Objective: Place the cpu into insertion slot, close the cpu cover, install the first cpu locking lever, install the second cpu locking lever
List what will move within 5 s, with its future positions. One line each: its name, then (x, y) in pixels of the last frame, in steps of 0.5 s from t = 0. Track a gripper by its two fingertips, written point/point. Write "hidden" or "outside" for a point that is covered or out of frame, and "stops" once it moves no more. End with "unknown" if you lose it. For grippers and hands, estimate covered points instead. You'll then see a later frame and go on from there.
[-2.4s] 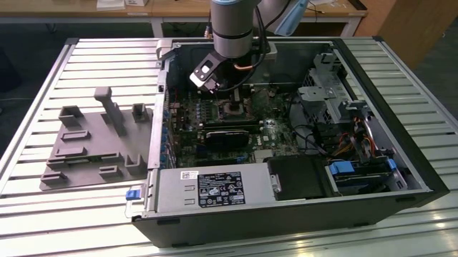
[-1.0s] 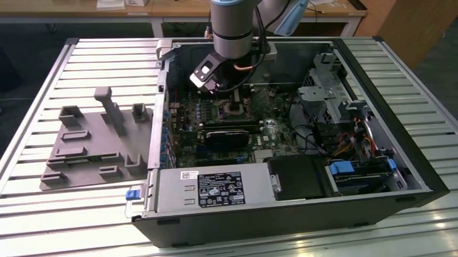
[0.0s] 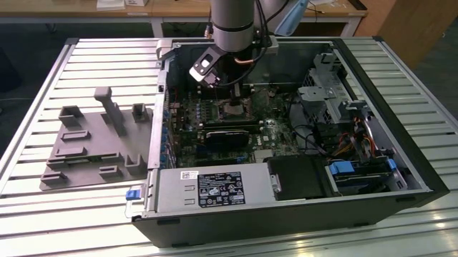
gripper: (235, 108)/(235, 108) (235, 105)/(235, 105) (236, 102)/(235, 102) (236, 100)/(236, 100) (236, 100)/(236, 100) (236, 100)/(236, 100) (236, 100)/(236, 100) (236, 98)/(236, 98) (236, 95)/(236, 95) (237, 95)/(237, 95) (241, 95)/(241, 95)

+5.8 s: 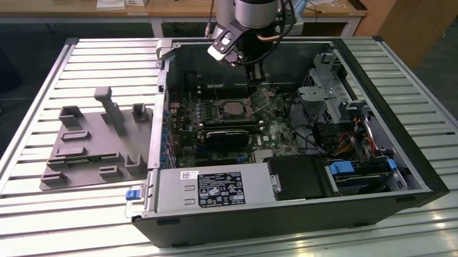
gripper: (251, 95)/(251, 94) (258, 94)/(258, 94) (265, 94)/(265, 94) (271, 94)/(271, 93) (273, 94)/(273, 94) (274, 95)/(274, 95) (275, 97)/(275, 97) (275, 99)/(275, 99) (274, 101)/(274, 101) (274, 101)/(274, 101) (271, 102)/(271, 102)

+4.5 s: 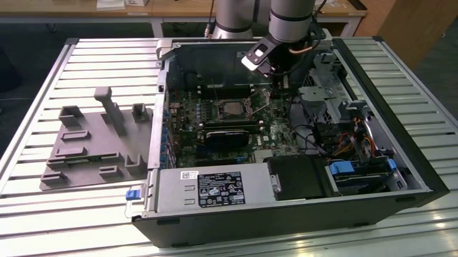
metal CPU socket cover: (257, 101) (256, 101) (255, 100) (255, 100) (252, 99) (248, 99) (245, 99) (243, 100) (240, 100) (238, 101) (236, 103)
gripper: (274, 101)/(274, 101) (271, 102)/(271, 102) (267, 102)/(267, 102) (266, 102)/(266, 102) (263, 102)/(263, 102) (255, 103)/(255, 103) (250, 103)/(250, 103) (248, 103)/(248, 103) (245, 103)/(245, 103) (241, 104)/(241, 104) (239, 104)/(239, 104)

